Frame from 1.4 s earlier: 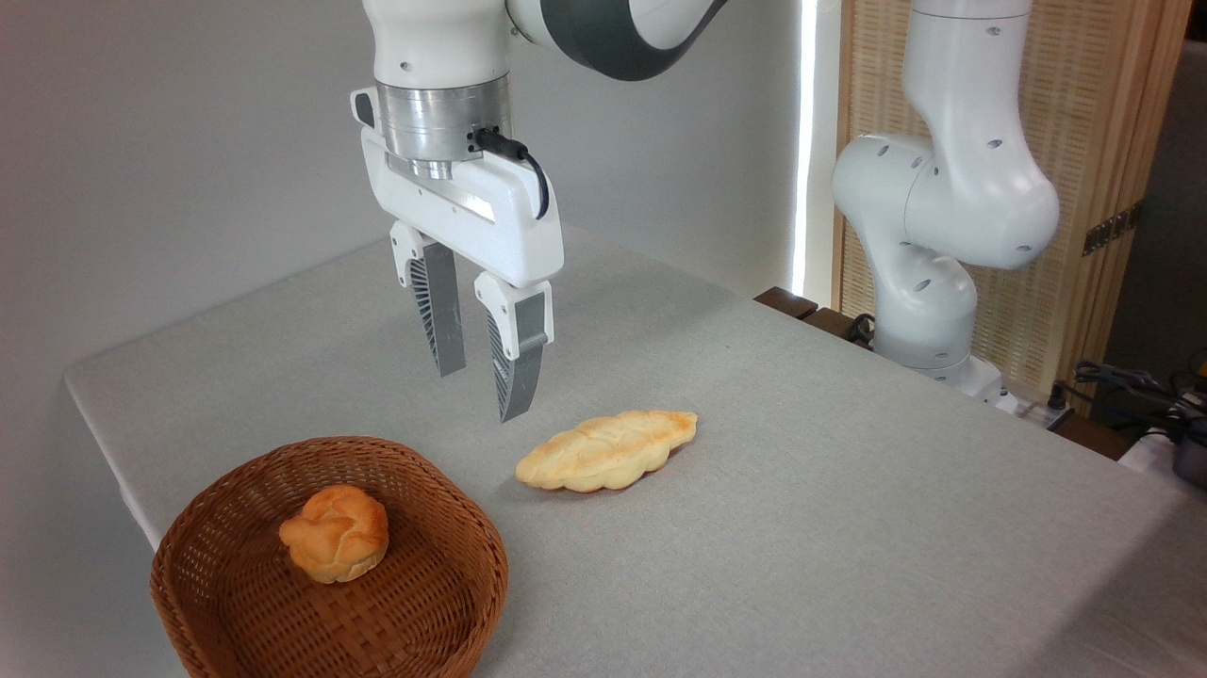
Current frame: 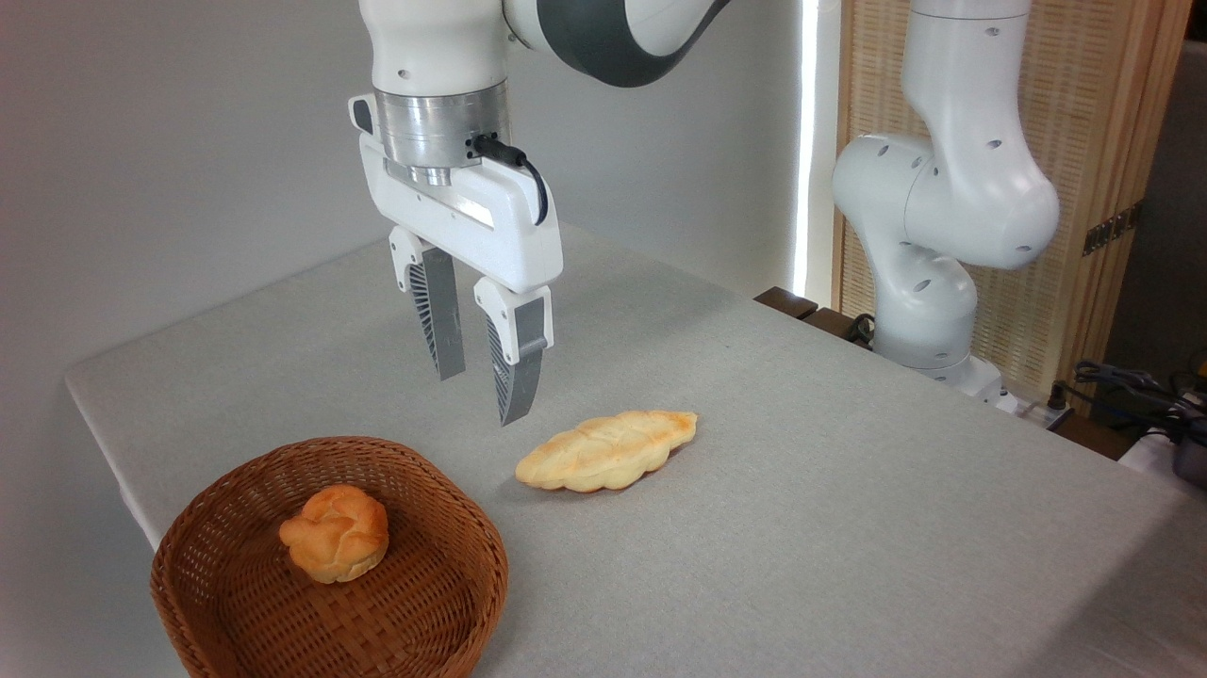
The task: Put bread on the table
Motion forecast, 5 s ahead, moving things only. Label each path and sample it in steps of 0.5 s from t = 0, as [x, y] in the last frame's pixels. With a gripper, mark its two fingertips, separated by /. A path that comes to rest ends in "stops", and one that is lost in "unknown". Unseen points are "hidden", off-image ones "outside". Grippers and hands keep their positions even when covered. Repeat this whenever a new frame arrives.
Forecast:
round orange bread roll: [336, 533] [336, 533] [336, 533] [336, 533] [336, 533] [336, 533] [331, 527] [329, 527] [328, 530] [327, 532] [307, 504]
robot gripper: [453, 375]/[513, 422] [451, 375]/[511, 422] [450, 375]/[510, 422] [432, 379]/[489, 427] [355, 408]/[404, 464] [312, 467]/[355, 527] [315, 488]/[350, 547] [318, 496]/[348, 548] [319, 503]/[345, 548] [320, 511]/[342, 548] [303, 481]/[322, 515]

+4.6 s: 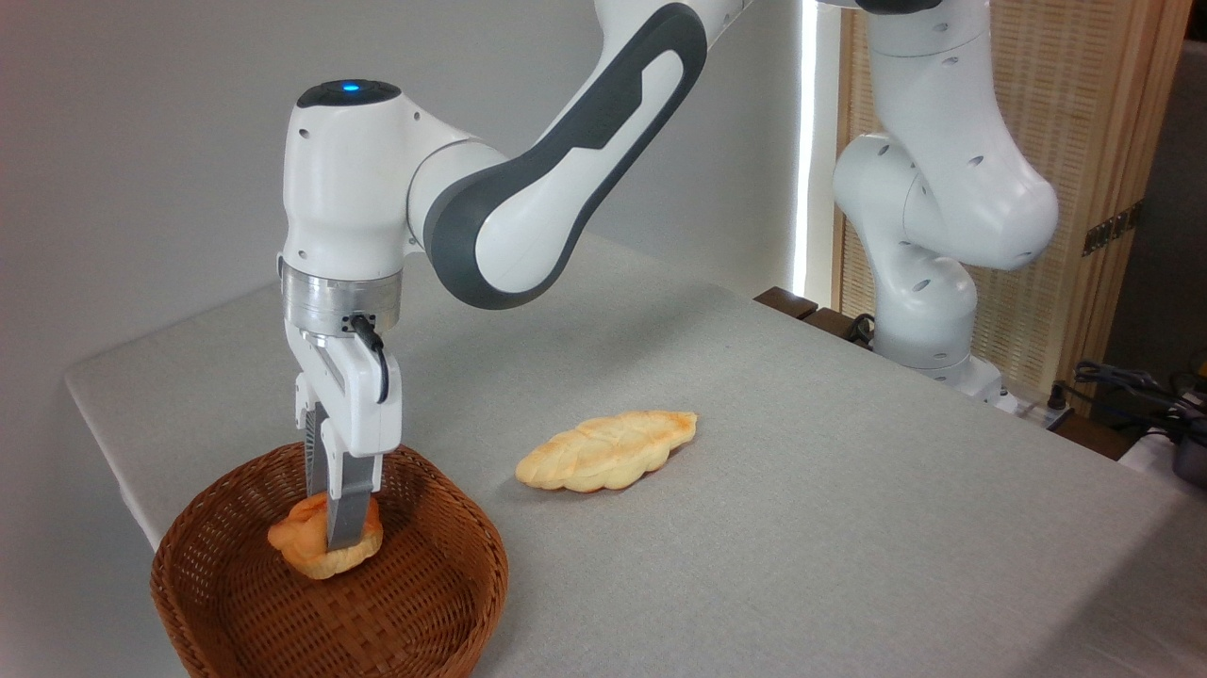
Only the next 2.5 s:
round orange bread roll: [326, 533] [302, 497] [424, 380] [490, 382] [531, 411] [539, 416]
robot gripper: [321, 512]/[341, 548] [298, 473]/[317, 507] [413, 358]/[443, 388] [475, 362]/[509, 390] [483, 380]/[531, 420] [450, 372]/[499, 415]

